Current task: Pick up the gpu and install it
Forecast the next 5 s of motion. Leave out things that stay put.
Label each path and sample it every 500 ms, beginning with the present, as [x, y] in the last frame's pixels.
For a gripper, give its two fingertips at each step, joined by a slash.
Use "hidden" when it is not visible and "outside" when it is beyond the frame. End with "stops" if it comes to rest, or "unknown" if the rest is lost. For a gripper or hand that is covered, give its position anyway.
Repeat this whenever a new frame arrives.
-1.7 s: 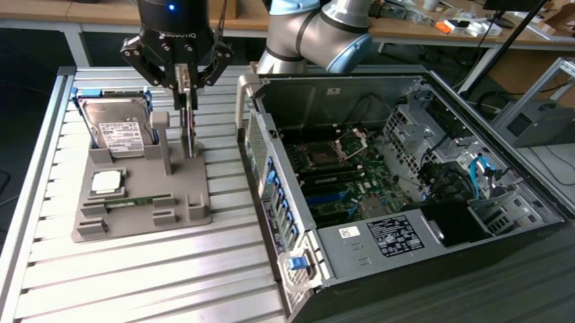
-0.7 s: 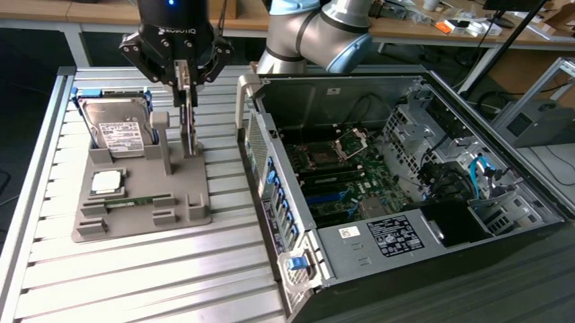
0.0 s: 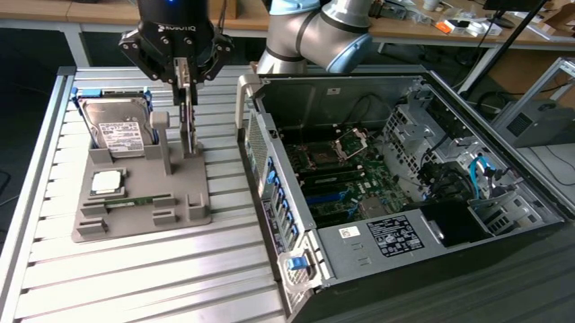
graphics card: [186, 109] [186, 108] [186, 106] [186, 104] [185, 102] [185, 100] [185, 97] [184, 93] [184, 89] stops
gripper: [192, 100]/[180, 100] [192, 99]/[179, 99] [192, 97]/[179, 98] [192, 96]/[179, 96] [192, 94]/[179, 94] [192, 92]/[179, 92] [191, 86]/[178, 86] [191, 81]/[178, 81] stops

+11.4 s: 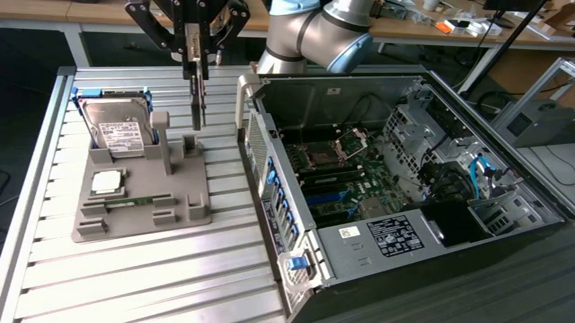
graphics card: [196, 82] [198, 82] [199, 82] [201, 82] [203, 82] [204, 82] [206, 82] [208, 82] stops
gripper: [203, 74]/[190, 74] [205, 74]/[191, 74] [206, 74]/[192, 74] [207, 74]/[194, 74] [209, 74]/[195, 74] [211, 74]/[197, 74] [212, 74]/[199, 74] [214, 74]/[200, 74] stops

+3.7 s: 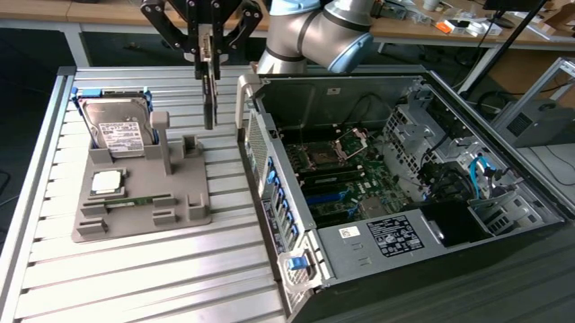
graphics card: [208, 82] [210, 82] [211, 82] [212, 82] [214, 82] [216, 82] [218, 82] [221, 82] [224, 82] [226, 83] [230, 83]
gripper: [214, 74]/[201, 74] [215, 74]/[202, 74] [217, 74]/[204, 74] [218, 74]/[205, 74] [220, 74]/[207, 74] [222, 75]/[209, 74] [224, 75]/[211, 74] [226, 75]/[213, 75] [228, 75]/[216, 75] [231, 75]/[219, 75] [234, 75]/[221, 75]

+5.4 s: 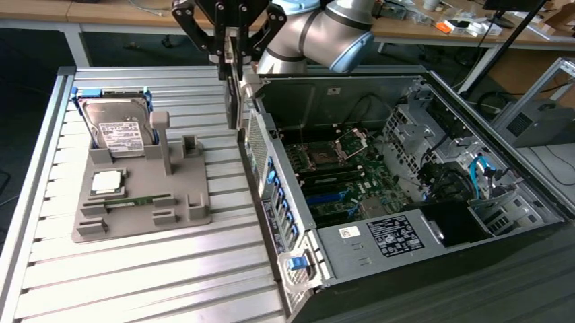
graphics card: [233, 83] [235, 84] [238, 84] [240, 85] [241, 86] [243, 87] [246, 88] [247, 88] [249, 89] stops
gripper: [236, 75]/[224, 75] [239, 76]/[226, 76] [241, 76]/[228, 76] [243, 77]/[231, 77] [245, 78]/[232, 78] [247, 78]/[235, 78] [249, 79]/[237, 79] [251, 80]/[239, 79] [252, 80]/[240, 80] [254, 81]/[242, 81] [257, 83]/[245, 83]

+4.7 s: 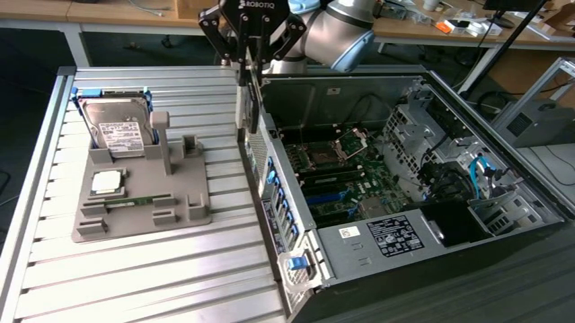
graphics card: [252, 90] [254, 91] [256, 92] [257, 93] [259, 94] [260, 96] [262, 97] [264, 98] [265, 99] stops
gripper: [255, 81]/[243, 81] [257, 83]/[246, 83] [259, 84]/[247, 84] [261, 85]/[249, 85] [262, 86]/[251, 86] [264, 87]/[252, 88] [265, 88]/[254, 89] [267, 90]/[256, 90] [269, 91]/[258, 91] stops

